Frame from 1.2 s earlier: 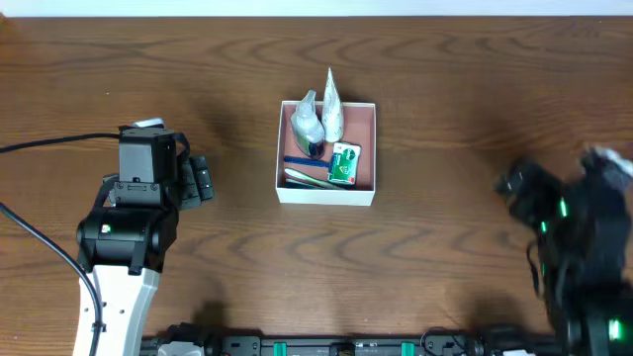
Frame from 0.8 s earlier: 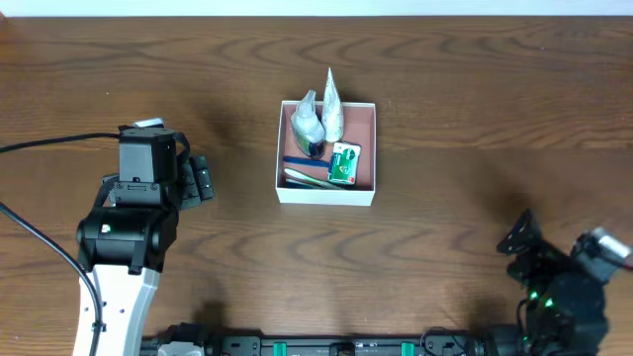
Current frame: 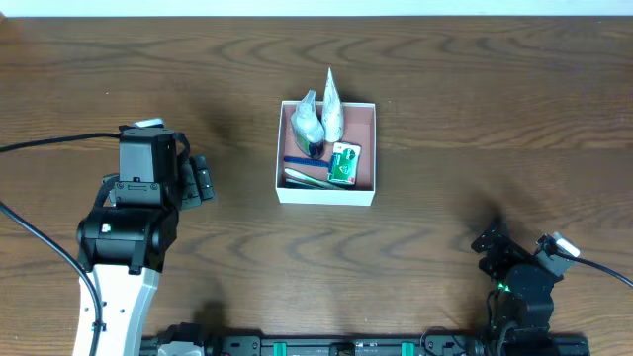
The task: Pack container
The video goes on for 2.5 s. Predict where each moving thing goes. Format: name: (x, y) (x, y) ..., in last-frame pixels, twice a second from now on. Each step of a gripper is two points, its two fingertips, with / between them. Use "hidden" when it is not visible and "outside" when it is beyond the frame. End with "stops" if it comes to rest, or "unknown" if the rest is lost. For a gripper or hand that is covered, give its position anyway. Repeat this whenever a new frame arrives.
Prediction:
left gripper: (192, 171)/(194, 193) (191, 172)/(193, 194) (193, 195)/(196, 216) (203, 236)/(208, 256) (214, 241)/(219, 260) (218, 242)/(222, 261)

